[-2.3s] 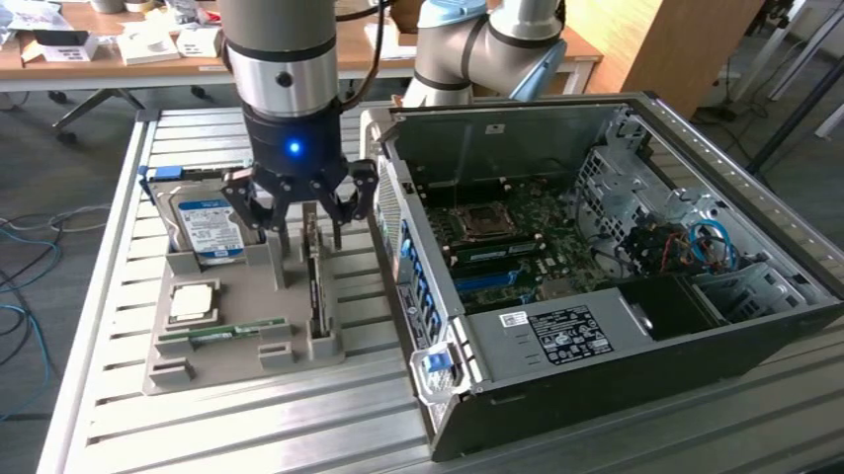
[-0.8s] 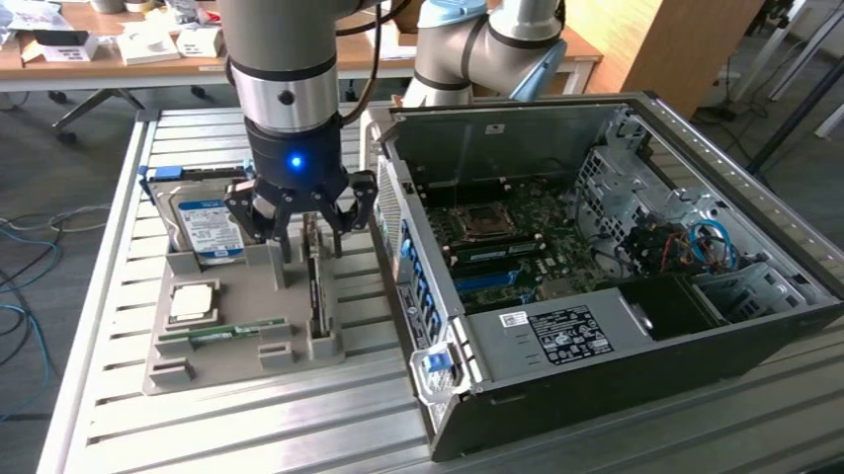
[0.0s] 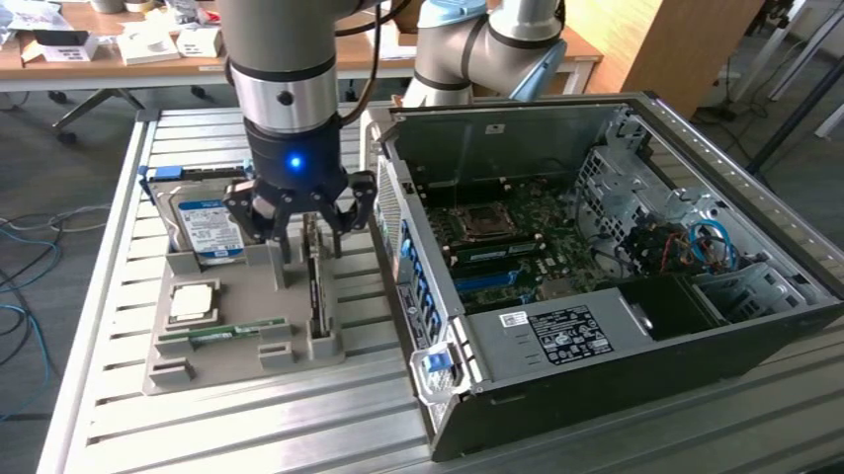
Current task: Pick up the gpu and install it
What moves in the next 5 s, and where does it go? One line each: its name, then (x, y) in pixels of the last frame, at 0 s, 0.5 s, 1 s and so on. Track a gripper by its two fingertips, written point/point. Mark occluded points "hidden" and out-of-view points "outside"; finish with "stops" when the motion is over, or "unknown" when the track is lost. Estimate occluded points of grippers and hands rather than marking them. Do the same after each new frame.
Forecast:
gripper: (336, 254)/(291, 259) (336, 256)/(291, 261) (336, 259)/(291, 264) (336, 264)/(292, 268) (337, 268)/(293, 273) (337, 273)/(294, 277) (337, 276)/(294, 281) (337, 278)/(295, 283) stops

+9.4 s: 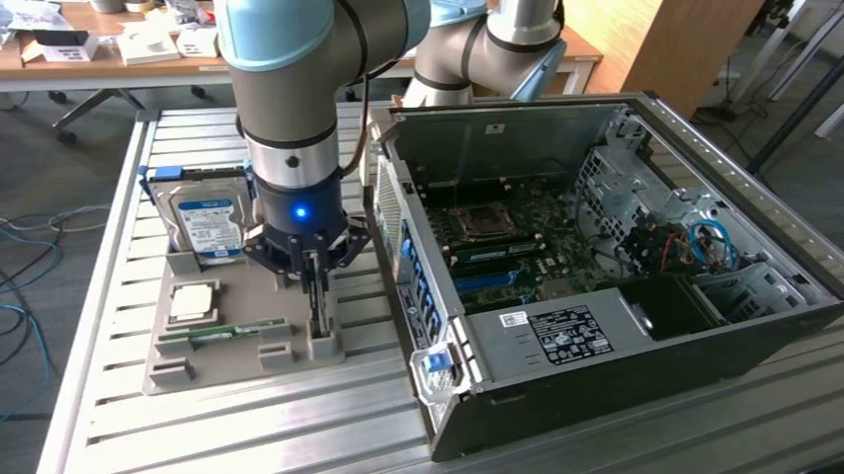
graphics card: (315, 282) (315, 282) (315, 282) (315, 282) (315, 278) (314, 273) (314, 266) (312, 260) (311, 252) (310, 243) (309, 236)
gripper: (324, 287)/(310, 289) (324, 287)/(310, 289) (324, 287)/(311, 289) (324, 287)/(311, 288) (324, 283)/(310, 285) (323, 278)/(309, 280) (323, 271)/(308, 273) (322, 264)/(307, 266) (321, 256)/(306, 257) (320, 248)/(305, 249) (319, 241)/(304, 243)

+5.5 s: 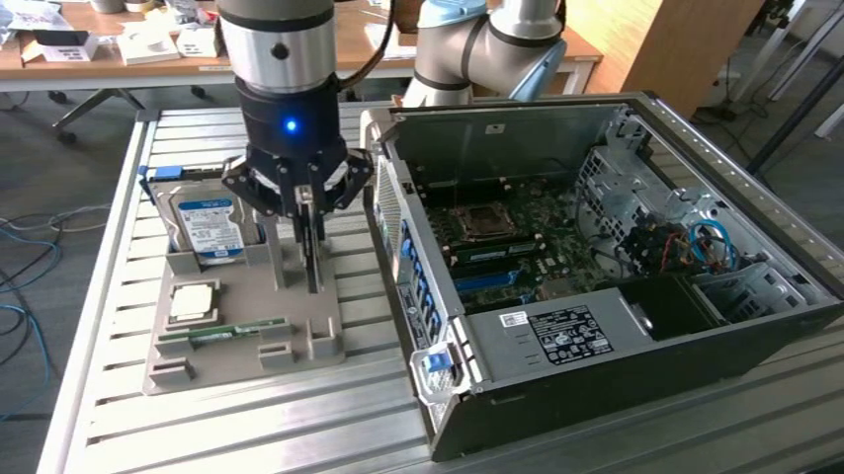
graphics card: (309, 230) (308, 226) (308, 221) (307, 216) (306, 210) (306, 206) (306, 202) (306, 197) (305, 192) (304, 187) (303, 181)
gripper: (319, 236)/(303, 237) (318, 231)/(302, 233) (318, 227)/(302, 228) (317, 222)/(301, 224) (317, 218)/(301, 219) (317, 214)/(300, 215) (316, 209)/(299, 211) (316, 205)/(299, 206) (315, 199)/(298, 201) (315, 194)/(297, 195) (314, 188)/(297, 190)

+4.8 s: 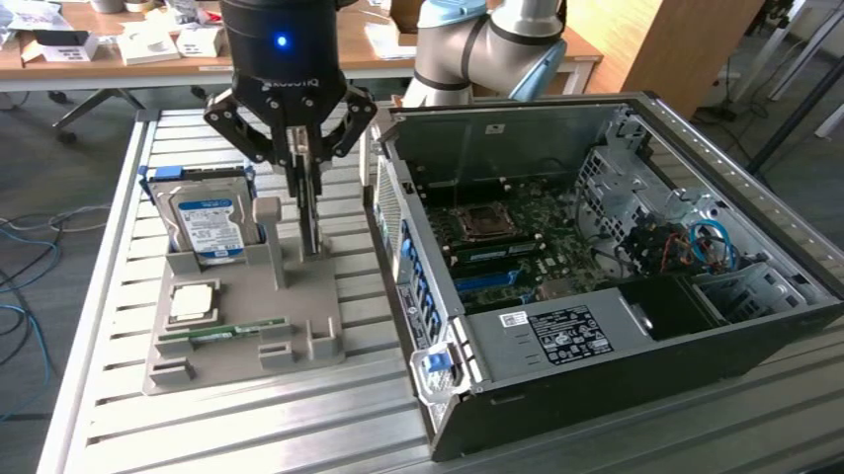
graphics card: (303, 184) (303, 177) (302, 171) (302, 166) (302, 161) (301, 155) (300, 150) (302, 147) (305, 147) (309, 146) (312, 145)
gripper: (315, 191)/(297, 192) (314, 185)/(296, 186) (314, 180)/(296, 181) (313, 174)/(295, 176) (313, 169)/(295, 171) (312, 164)/(294, 166) (312, 158)/(293, 160) (312, 154)/(293, 155) (312, 154)/(293, 155) (315, 154)/(296, 155) (320, 153)/(301, 154)

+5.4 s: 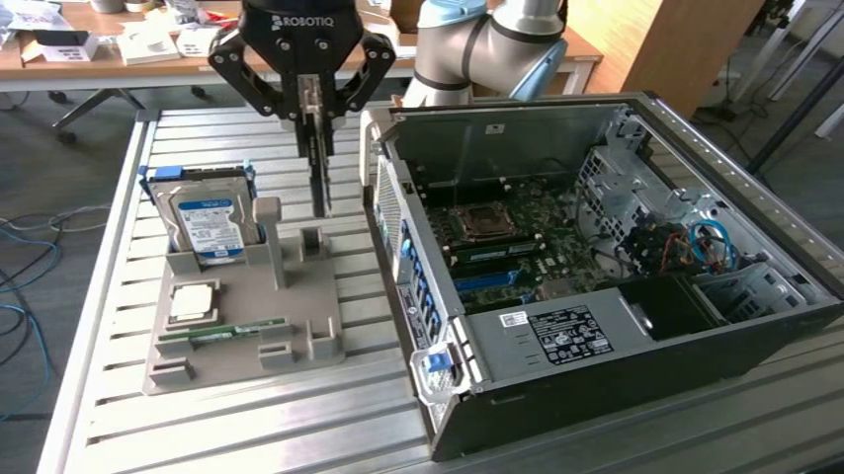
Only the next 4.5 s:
graphics card: (315, 145) (323, 144) (330, 143) (337, 143) (346, 142) (355, 141) (364, 140) (373, 139) (382, 138) (390, 137)
gripper: (325, 153)/(307, 154) (333, 152)/(314, 153) (340, 151)/(321, 153) (346, 151)/(328, 152) (354, 150)/(336, 151) (362, 149)/(344, 150) (370, 149)/(352, 150) (377, 148)/(360, 149) (385, 147)/(367, 148) (393, 147)/(375, 148)

